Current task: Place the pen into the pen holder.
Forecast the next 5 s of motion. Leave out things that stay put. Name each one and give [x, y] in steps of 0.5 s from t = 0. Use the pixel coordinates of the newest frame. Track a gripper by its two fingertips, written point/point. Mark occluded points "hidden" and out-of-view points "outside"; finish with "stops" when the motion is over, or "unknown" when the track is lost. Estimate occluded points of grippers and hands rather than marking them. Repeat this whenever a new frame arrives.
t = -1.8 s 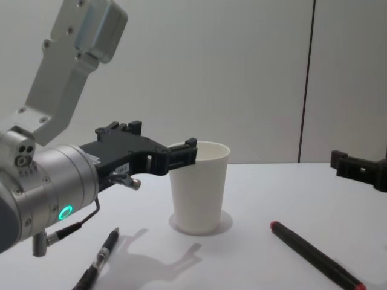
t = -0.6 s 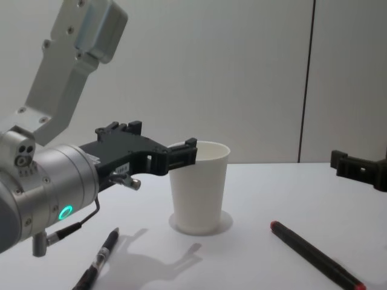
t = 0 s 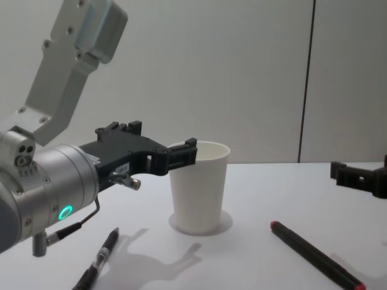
black marker with red ends: [318, 257] [318, 257] [318, 257] [318, 257] [318, 257] [318, 257] [319, 254] [321, 242] [323, 229] [314, 188] [306, 147]
right gripper: [333, 170]/[386, 163] [322, 185]/[374, 177] [304, 198]/[356, 190] [294, 212]/[344, 205] [284, 226]/[332, 219] [281, 237]/[320, 231] [286, 243]/[307, 237] [295, 232]/[312, 226] [303, 221]/[316, 215] [296, 179]/[309, 173] [289, 138]/[303, 132]

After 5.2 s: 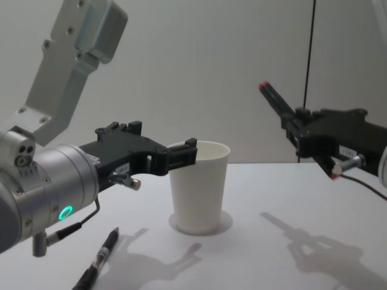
black marker with red ends: [299, 130] [272, 92] [240, 65] [224, 72] [204, 79] [190, 84] [185, 123] [184, 157] [186, 172] stops
right gripper: [284, 121]/[298, 115] [258, 84]/[272, 76] [230, 60]/[243, 50] [215, 67]/[227, 59] [195, 74]/[207, 66] [181, 78]/[193, 71] [172, 83]/[188, 75] [168, 84]/[193, 75] [168, 84]/[203, 71] [189, 76]/[229, 64] [231, 72]/[277, 62]

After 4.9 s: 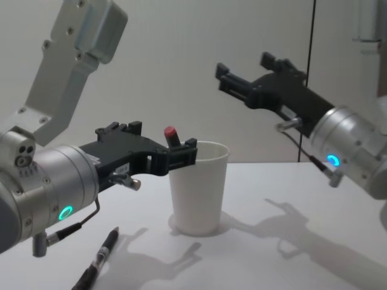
left gripper: [137, 126]/[192, 143] [137, 126]/[192, 143] [137, 126]/[192, 143] [137, 126]/[192, 143] [136, 127]/[191, 144] [123, 136]/[179, 153] [107, 162]/[162, 177] [89, 194]/[143, 207] [75, 219]/[130, 233] [79, 235]/[123, 246] [87, 247]/[114, 255]
right gripper: [218, 70]/[264, 59] [280, 81]/[332, 74] [323, 104]/[379, 102] [341, 117]/[386, 118] [346, 122]/[386, 123] stops

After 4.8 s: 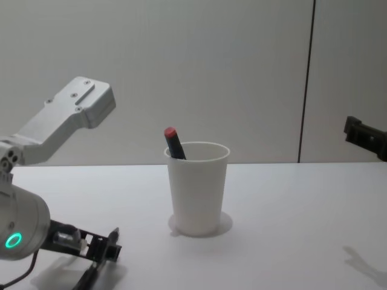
black ballpoint pen: [97, 263] [91, 263] [87, 253] [86, 217] [88, 167] [96, 115] [111, 69] [134, 44] [172, 45] [207, 74] [221, 103]
left gripper: [83, 245]/[118, 254] [93, 251]/[109, 256] [97, 243]/[106, 246] [96, 208]/[104, 211] [94, 157]/[103, 159] [97, 103]/[107, 105] [109, 56]/[120, 59] [132, 26]/[145, 31] [168, 27]/[181, 38] [204, 60]/[213, 76] [221, 88]/[226, 107]

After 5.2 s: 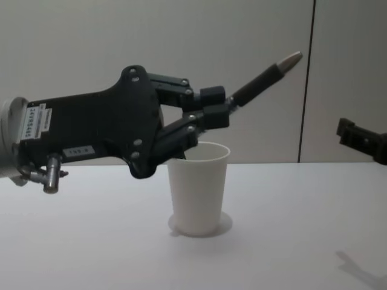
black ballpoint pen: [223, 111] [225, 117] [226, 118] [226, 118] [226, 118] [226, 118] [226, 118] [226, 118] [226, 118] [227, 117] [230, 113]
left gripper: [224, 95]/[229, 115] [226, 101]/[230, 121] [227, 103]/[230, 124] [227, 103]/[230, 124] [227, 103]/[230, 124] [227, 103]/[230, 124] [227, 103]/[230, 124] [227, 103]/[230, 124] [227, 103]/[230, 124] [227, 102]/[230, 123] [228, 99]/[233, 128]
right gripper: [339, 126]/[386, 126] [321, 133]/[375, 128] [302, 137]/[347, 129] [280, 139]/[314, 126] [258, 141]/[282, 124] [253, 119]/[275, 105] [253, 100]/[270, 92] [258, 92]/[271, 86] [263, 85]/[272, 81] [266, 80]/[273, 77] [269, 75]/[276, 73]

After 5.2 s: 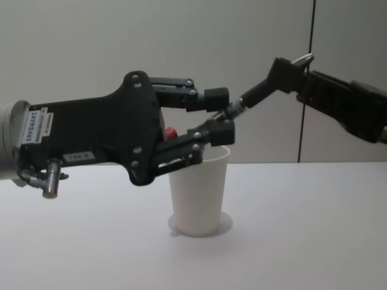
black ballpoint pen: [232, 111] [234, 107] [245, 105] [268, 106] [293, 101] [274, 96] [246, 93] [228, 99] [220, 107] [213, 130] [206, 157]
left gripper: [229, 98]/[234, 132] [226, 85]/[237, 148] [224, 77]/[238, 158] stops
right gripper: [271, 72]/[278, 70] [274, 67]/[280, 66] [283, 66]/[289, 64] [302, 70]/[308, 68] [318, 69]/[327, 66] [288, 68]/[298, 65] [254, 67]/[265, 65] [231, 73]/[242, 71] [222, 81]/[232, 79] [214, 85]/[227, 82] [206, 89]/[224, 83]

